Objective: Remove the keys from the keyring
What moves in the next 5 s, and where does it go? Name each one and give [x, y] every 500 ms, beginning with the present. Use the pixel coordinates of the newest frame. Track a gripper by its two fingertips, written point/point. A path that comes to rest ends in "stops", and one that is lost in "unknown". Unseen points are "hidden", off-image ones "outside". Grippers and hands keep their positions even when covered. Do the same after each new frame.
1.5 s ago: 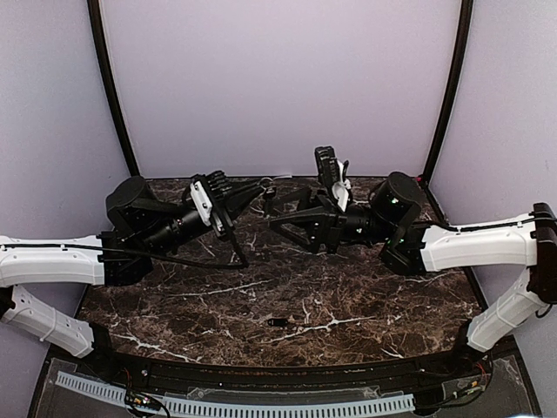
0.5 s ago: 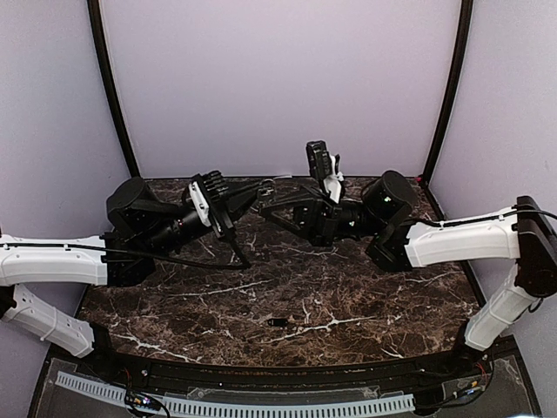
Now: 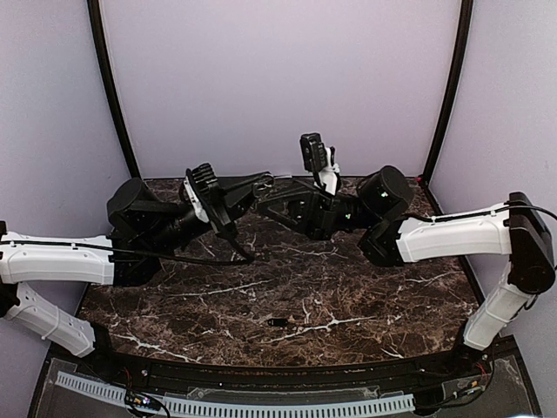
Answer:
silver key: [263, 193] [257, 199] [251, 204] [245, 210] [244, 210] [243, 211] [243, 212] [255, 232] [267, 254] [261, 286] [257, 295]
black key tag with keyring: [262, 187] [259, 195] [257, 203] [254, 211] [256, 214] [257, 217] [258, 220] [260, 233] [262, 247] [258, 279] [257, 290]
robot's left gripper: [271, 177]/[271, 179] [266, 179]/[266, 180] [253, 180]/[253, 181] [257, 200]/[256, 200] [260, 207]/[259, 208] [260, 208]/[260, 209] [263, 210]/[263, 211] [264, 210]/[262, 216] [266, 230]/[261, 243] [263, 236]/[262, 238] [256, 251]/[266, 258]
robot's right gripper: [257, 205]/[257, 205] [273, 220]/[265, 204] [305, 209]/[311, 177] [266, 212]/[269, 187] [258, 204]/[259, 191] [257, 210]/[257, 199] [257, 208]/[257, 204] [257, 203]/[257, 203] [264, 212]/[264, 212] [283, 211]/[284, 208] [294, 231]/[306, 218]

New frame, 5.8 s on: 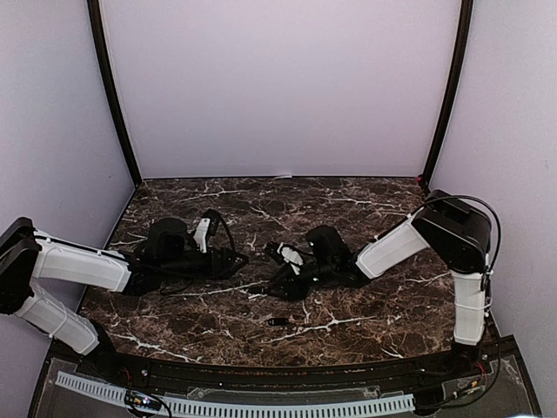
silver key: [257, 295] [259, 290] [271, 285] [286, 296] [290, 298] [290, 297] [289, 296] [285, 283] [280, 263] [281, 258] [281, 255]
black key tag with keyring: [257, 290] [258, 284] [269, 279] [283, 291] [286, 293] [286, 293] [284, 290] [281, 277] [277, 256] [279, 251] [279, 247]
robot's left gripper: [233, 257]/[247, 259] [229, 252]/[243, 254] [237, 244]/[246, 248] [238, 237]/[251, 246] [234, 241]/[251, 247] [232, 244]/[248, 249] [232, 245]/[248, 250] [232, 243]/[248, 248] [256, 242]/[264, 250] [285, 238]/[283, 245] [289, 246]/[288, 246]
robot's right gripper: [268, 291]/[273, 281] [269, 290]/[269, 290] [266, 261]/[266, 261] [279, 253]/[282, 244] [292, 291]/[300, 279] [291, 296]/[296, 281] [295, 289]/[295, 288] [292, 280]/[292, 280] [292, 251]/[292, 251] [295, 246]/[295, 246] [296, 242]/[296, 242]

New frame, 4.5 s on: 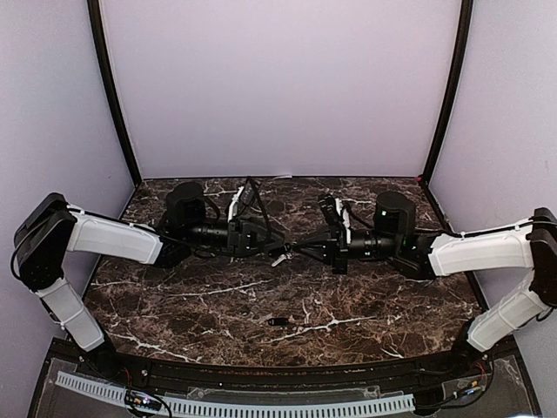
silver key: [281, 258] [281, 255] [282, 253] [281, 251] [279, 251] [276, 250] [275, 249] [282, 247] [284, 240] [281, 235] [280, 231]
black key tag with keyring: [278, 251] [279, 247] [280, 245] [278, 243] [278, 242] [274, 241] [274, 240] [279, 246] [282, 237] [280, 226] [278, 222]
robot's left gripper: [284, 237]/[282, 243] [289, 246]/[288, 247] [287, 245]/[287, 245] [283, 239]/[283, 239] [284, 239]/[284, 240] [283, 237]/[283, 237] [282, 236]/[282, 236] [282, 234]/[278, 241] [267, 229]/[271, 236] [274, 240]/[277, 242] [278, 238]/[280, 238]
robot's right gripper: [294, 246]/[294, 246] [295, 243]/[295, 243] [300, 243]/[302, 226] [298, 247]/[298, 236] [292, 246]/[291, 236] [288, 247]/[287, 240] [285, 243]/[284, 240] [284, 243]/[284, 243] [288, 235]/[288, 235] [285, 221]/[285, 221] [283, 220]/[283, 220]

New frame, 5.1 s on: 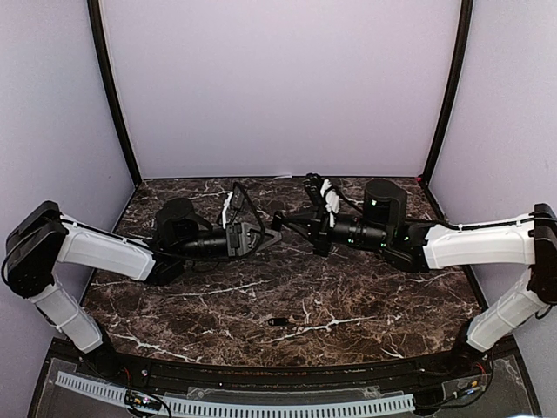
silver key: [280, 231] [281, 229] [281, 229] [281, 229] [282, 225] [283, 245] [280, 256] [281, 256] [283, 250] [286, 242] [286, 242]
black key tag with keyring: [278, 221] [278, 220] [278, 221] [277, 221] [278, 217] [281, 235] [279, 248] [280, 248] [281, 243] [283, 236] [283, 235]
robot's left gripper: [279, 238]/[281, 237] [279, 232]/[280, 231] [279, 228]/[279, 227] [279, 227]/[279, 227] [279, 221]/[279, 221] [283, 240]/[283, 239] [278, 255]/[278, 255] [279, 256]/[279, 256] [281, 249]/[281, 249] [283, 243]/[283, 243] [281, 242]/[281, 242]
robot's right gripper: [283, 220]/[283, 220] [284, 219]/[284, 219] [283, 220]/[283, 220] [284, 222]/[284, 222] [289, 227]/[289, 227] [296, 248]/[297, 225] [286, 261]/[282, 239] [275, 262]/[272, 250] [279, 241]/[279, 241] [290, 229]/[290, 229] [293, 230]/[294, 229]

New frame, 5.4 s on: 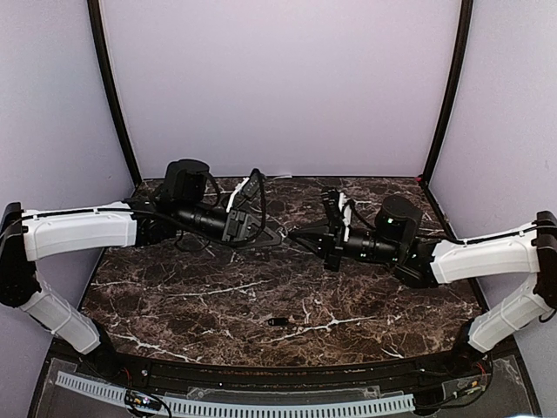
silver key: [285, 241] [276, 238] [271, 241] [270, 240] [271, 227] [269, 217] [268, 218] [267, 219] [266, 220] [263, 218] [262, 218]
black key tag with keyring: [280, 234] [273, 230] [269, 232] [271, 227] [265, 219] [263, 207] [263, 206] [263, 206] [261, 208] [258, 204] [257, 203]
robot's left gripper: [278, 240]/[278, 240] [269, 234]/[269, 234] [265, 238]/[266, 239] [267, 233]/[268, 233] [264, 227]/[265, 228] [262, 214]/[263, 215] [262, 213]/[263, 213] [263, 214]/[264, 215] [260, 216]/[260, 217] [254, 209]/[254, 210] [253, 208]/[254, 209]
robot's right gripper: [291, 232]/[291, 232] [281, 238]/[281, 238] [276, 241]/[276, 241] [272, 239]/[272, 237] [279, 252]/[280, 242] [275, 249]/[279, 235] [261, 240]/[263, 235] [260, 238]/[262, 233] [262, 242]/[262, 242] [258, 239]/[258, 239] [258, 238]/[258, 238]

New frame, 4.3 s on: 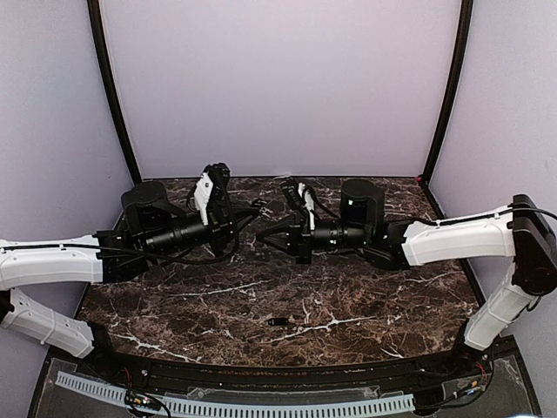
silver key: [263, 219] [262, 218] [261, 217] [261, 214] [256, 206] [271, 210] [311, 262] [320, 282] stops
black key tag with keyring: [259, 204] [258, 203] [257, 203] [256, 203] [249, 214] [246, 220] [220, 261] [214, 274] stops
robot's left gripper: [256, 209]/[256, 210] [253, 210]/[253, 211] [254, 207]/[255, 208] [256, 205]/[256, 206] [260, 216]/[261, 217] [248, 220]/[249, 221] [221, 270]/[222, 270] [211, 273]/[219, 273] [204, 262]/[231, 265] [159, 219]/[183, 212] [103, 249]/[125, 235]
robot's right gripper: [257, 237]/[257, 237] [261, 240]/[261, 240] [255, 240]/[255, 240] [254, 238]/[254, 238] [250, 225]/[250, 225] [265, 231]/[265, 231] [313, 284]/[313, 284] [322, 292]/[325, 291] [319, 276]/[334, 272] [340, 206]/[359, 207] [422, 213]/[446, 218]

